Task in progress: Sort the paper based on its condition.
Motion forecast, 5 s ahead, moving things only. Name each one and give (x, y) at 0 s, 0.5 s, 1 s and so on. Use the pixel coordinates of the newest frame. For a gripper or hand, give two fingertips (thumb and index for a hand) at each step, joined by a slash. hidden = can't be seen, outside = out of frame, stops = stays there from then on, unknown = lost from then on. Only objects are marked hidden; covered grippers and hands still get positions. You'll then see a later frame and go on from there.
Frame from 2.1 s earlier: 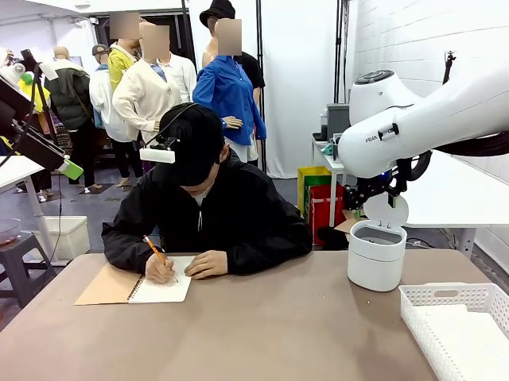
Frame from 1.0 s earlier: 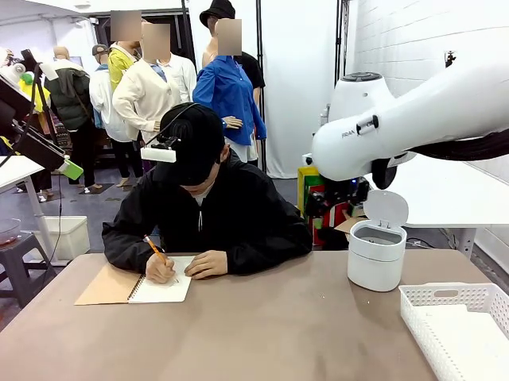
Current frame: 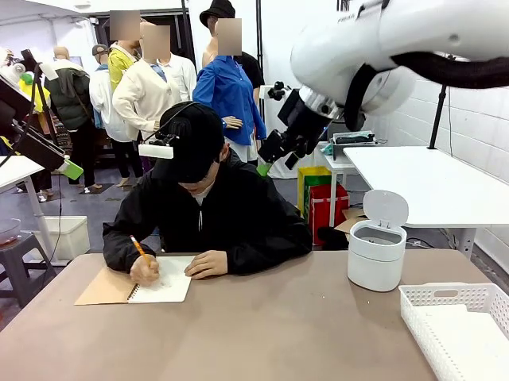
orange pencil: (146, 259) (142, 264) (143, 263) (143, 262) (123, 250) (115, 254) (112, 264) (114, 270) (124, 272) (130, 273) (133, 276)
hand on the left: (155, 269)/(155, 278) (152, 272)/(151, 281) (152, 271)/(151, 282) (153, 270)/(151, 280) (138, 259)/(139, 270) (125, 264)/(129, 276) (114, 274)/(121, 287) (112, 281)/(120, 293) (126, 282)/(131, 292) (135, 283)/(138, 293) (140, 283)/(142, 295)
hand on the right: (195, 257)/(185, 271) (195, 257)/(185, 271) (195, 257)/(185, 271) (195, 257)/(185, 271) (195, 257)/(185, 271) (184, 265)/(174, 280) (170, 274)/(161, 291) (162, 278)/(154, 296) (163, 275)/(154, 293) (166, 276)/(157, 289) (174, 277)/(161, 287)
robot's right gripper: (287, 168)/(260, 173) (279, 160)/(253, 162) (272, 156)/(246, 160) stops

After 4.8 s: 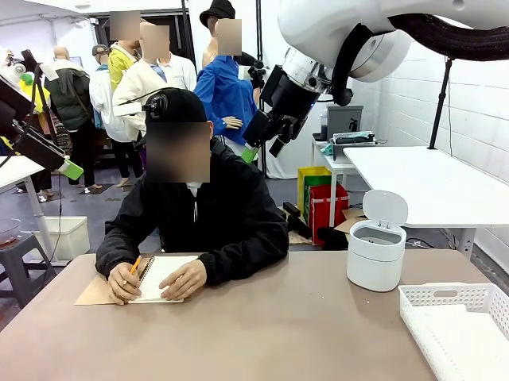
hand on the right: (170, 279)/(160, 287) (181, 275)/(163, 287) (178, 274)/(163, 286) (171, 270)/(160, 283) (169, 262)/(159, 268) (171, 263)/(161, 268) (170, 270)/(163, 278) (168, 278)/(166, 289) (164, 285)/(166, 298) (165, 279)/(163, 291) (166, 273)/(159, 285)

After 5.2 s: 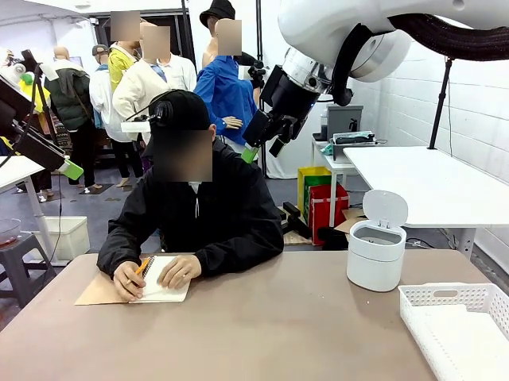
white notebook sheet: (165, 277) (165, 274) (165, 270) (165, 267) (167, 266) (175, 266) (180, 265) (174, 261) (167, 258) (207, 243) (254, 237)
orange pencil: (135, 275) (133, 268) (125, 271) (118, 274) (115, 273) (115, 274) (117, 270) (125, 261) (132, 251) (126, 249) (125, 249)
hand on the left: (142, 283)/(141, 297) (140, 275)/(135, 288) (128, 280)/(130, 292) (118, 285)/(125, 295) (113, 285)/(121, 294) (113, 285)/(120, 294) (117, 280)/(126, 290) (129, 267)/(138, 278) (140, 254)/(150, 266) (135, 251)/(133, 258) (130, 254)/(132, 262)
hand on the right: (166, 271)/(157, 283) (171, 267)/(163, 280) (175, 267)/(169, 275) (181, 264)/(174, 272) (185, 260)/(181, 270) (189, 264)/(194, 270) (198, 262)/(202, 271) (194, 254)/(198, 267) (191, 246)/(193, 263) (221, 246)/(212, 254) (251, 242)/(240, 249)

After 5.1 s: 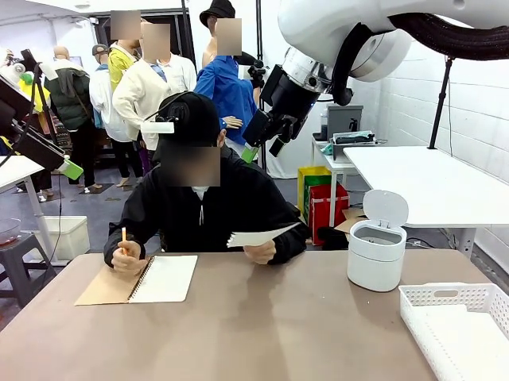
white notebook sheet: (262, 237) (267, 237) (271, 237) (273, 237) (274, 237) stops
orange pencil: (125, 249) (148, 257) (158, 260) (158, 260) (157, 260) (158, 260) (159, 260) (158, 257) stops
hand on the left: (130, 254)/(133, 263) (153, 262)/(157, 271) (164, 265)/(166, 274) stops
robot's right gripper: (272, 156)/(246, 160) (270, 156)/(244, 158) (276, 162)/(248, 147) (298, 189)/(270, 165) (299, 191)/(271, 167) (301, 199)/(276, 171) (306, 216)/(281, 189) (309, 231)/(283, 204) (298, 244)/(274, 214) (292, 248)/(271, 220) (283, 243)/(274, 231)

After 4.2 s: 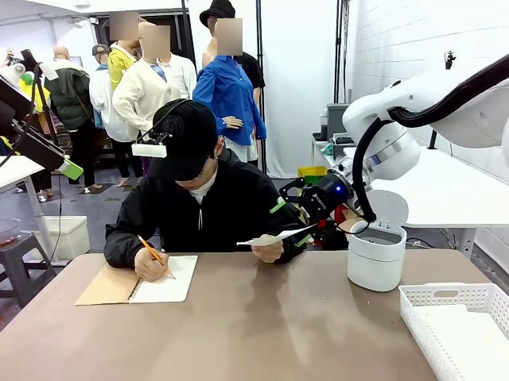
white notebook sheet: (276, 237) (277, 235) (278, 234) (280, 231) (286, 221) (314, 204) (347, 192) (373, 198) (388, 207) (398, 224) (423, 255)
orange pencil: (156, 257) (155, 258) (154, 258) (153, 259) (152, 259) (152, 261) (151, 260) (150, 259) (149, 261) stops
hand on the left: (165, 264)/(166, 271) (164, 264)/(166, 271) (163, 265)/(165, 271) (162, 265)/(165, 271) (162, 265)/(165, 271) (160, 266)/(163, 273) (160, 265)/(162, 272) (159, 265)/(162, 272) (157, 267)/(160, 274) stops
robot's right gripper: (295, 246)/(271, 215) (288, 246)/(272, 225) (280, 240)/(277, 234) (279, 237)/(279, 237) (281, 223)/(281, 222) (310, 197)/(309, 197) (343, 184)/(343, 183) (379, 201)/(379, 201) (383, 204)/(382, 204) (387, 210)/(387, 210) (431, 274)/(430, 273)

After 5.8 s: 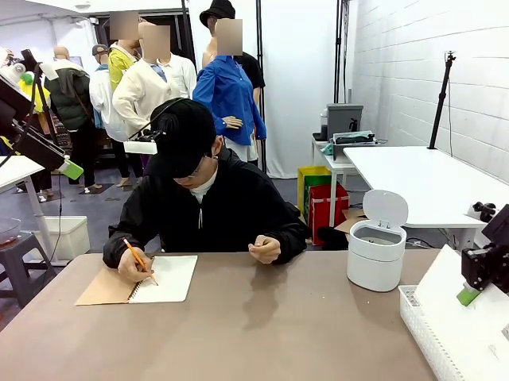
white notebook sheet: (464, 306) (457, 319) (455, 322) (460, 331) (465, 340) (469, 348) stops
orange pencil: (141, 262) (142, 261) (148, 260) (144, 261) (139, 261) (135, 261) (120, 259) (118, 264) (119, 265) (120, 267) (121, 268)
hand on the left: (148, 269)/(149, 276) (149, 268)/(150, 276) (157, 267)/(159, 273) (153, 267)/(154, 274) (148, 267)/(148, 275) (144, 268)/(143, 275) (127, 265)/(126, 274) (120, 267)/(122, 280) (122, 268)/(123, 282) (123, 271)/(124, 284) (124, 272)/(126, 286)
hand on the right: (258, 241)/(249, 246) (258, 241)/(249, 246) (258, 241)/(249, 246) (258, 241)/(249, 246) (258, 241)/(249, 246) (258, 241)/(249, 246) (212, 263)/(211, 274) (155, 286)/(159, 304) (158, 284)/(158, 299) stops
robot's right gripper: (464, 303)/(464, 303) (461, 321)/(460, 320) (460, 325)/(459, 324) (479, 323)/(458, 316) outside/(471, 292) outside/(476, 274) outside/(476, 274) (470, 236)/(436, 246) (399, 178)/(376, 196) (335, 143)/(312, 159) (312, 140)/(287, 150)

